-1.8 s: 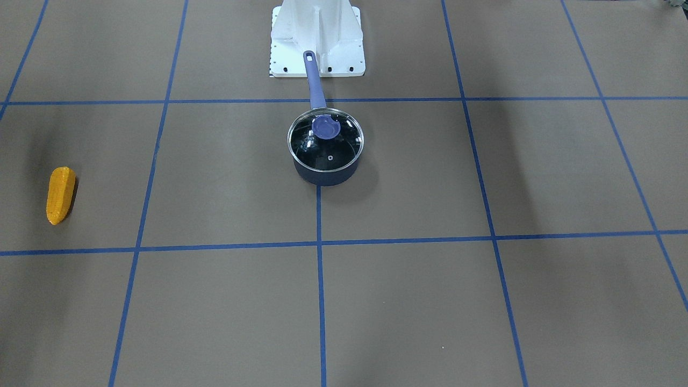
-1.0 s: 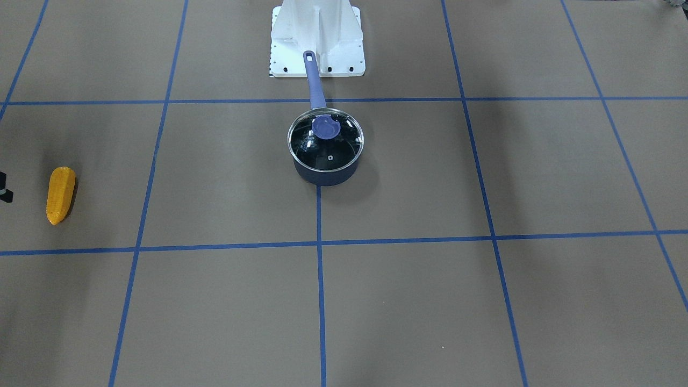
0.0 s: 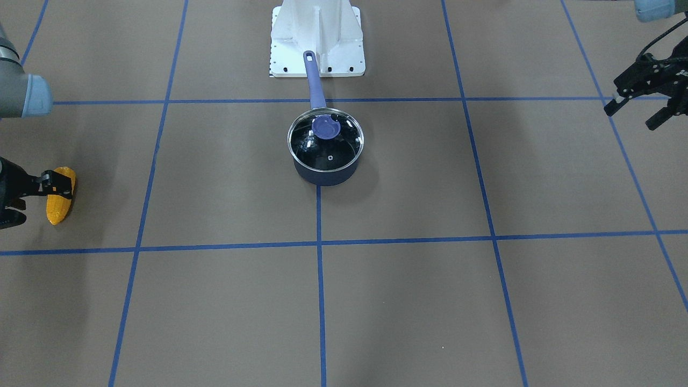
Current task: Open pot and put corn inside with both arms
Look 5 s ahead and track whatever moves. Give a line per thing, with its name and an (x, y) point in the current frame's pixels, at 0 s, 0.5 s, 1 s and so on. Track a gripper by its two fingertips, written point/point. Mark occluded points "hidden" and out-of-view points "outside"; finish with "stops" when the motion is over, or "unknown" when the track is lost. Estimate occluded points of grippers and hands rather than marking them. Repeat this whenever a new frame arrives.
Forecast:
yellow corn cob: (60, 195) (63, 194) (67, 194) (70, 194) (78, 199) (86, 204) (90, 206) (93, 208) stops
robot's left gripper: (650, 127)/(611, 114) (602, 125)/(564, 111) (583, 126)/(545, 113) (571, 129)/(532, 117) (498, 125)/(459, 116) (401, 103)/(360, 97) (355, 111)/(316, 106) (343, 127)/(304, 122) (346, 131)/(307, 127) (348, 136)/(309, 133) (343, 138)/(312, 136)
robot's right gripper: (68, 194)/(26, 205) (75, 194)/(34, 204) (82, 194)/(48, 202) (82, 196)/(66, 200) (86, 200)/(68, 203) (102, 208)/(82, 212) (112, 213)/(91, 217) stops

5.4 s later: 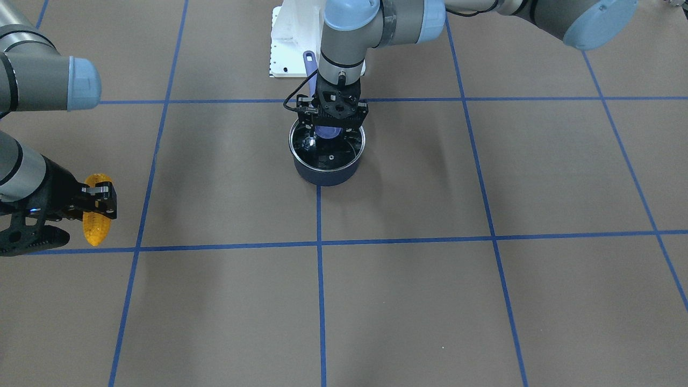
yellow corn cob: (98, 210) (156, 191) (214, 173) (272, 155) (310, 140) (329, 137) (334, 143) (339, 148) stops
glass lid with blue knob: (327, 140) (369, 142) (411, 143) (453, 145) (495, 147) (524, 153) (543, 161) (561, 169) (563, 171) stops
robot's left gripper: (341, 138)/(314, 136) (347, 130)/(320, 127) (403, 126)/(376, 120) (464, 144)/(438, 136) (515, 149)/(489, 140) (539, 149)/(513, 139) (555, 162)/(530, 152) (578, 171)/(553, 160) (583, 173)/(558, 163) stops
robot's right gripper: (114, 213)/(93, 217) (131, 212)/(110, 215) (205, 187)/(186, 189) (279, 159)/(261, 161) (325, 140)/(308, 142) (340, 141)/(323, 143) (340, 147)/(302, 152) (263, 178)/(218, 183) (164, 207)/(115, 217) (73, 216)/(23, 229) (56, 217)/(6, 231)

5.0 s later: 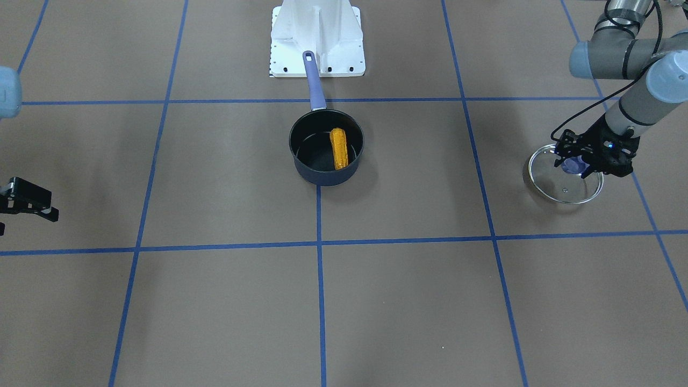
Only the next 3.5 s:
robot's left gripper: (581, 176)/(557, 166) (581, 178)/(556, 167) (587, 179)/(552, 164) (614, 182)/(577, 165) outside/(656, 162) outside outside outside
robot's right gripper: (56, 217)/(6, 231) (55, 218)/(6, 232) (56, 219)/(6, 232) (45, 216)/outside (18, 214)/outside outside outside outside

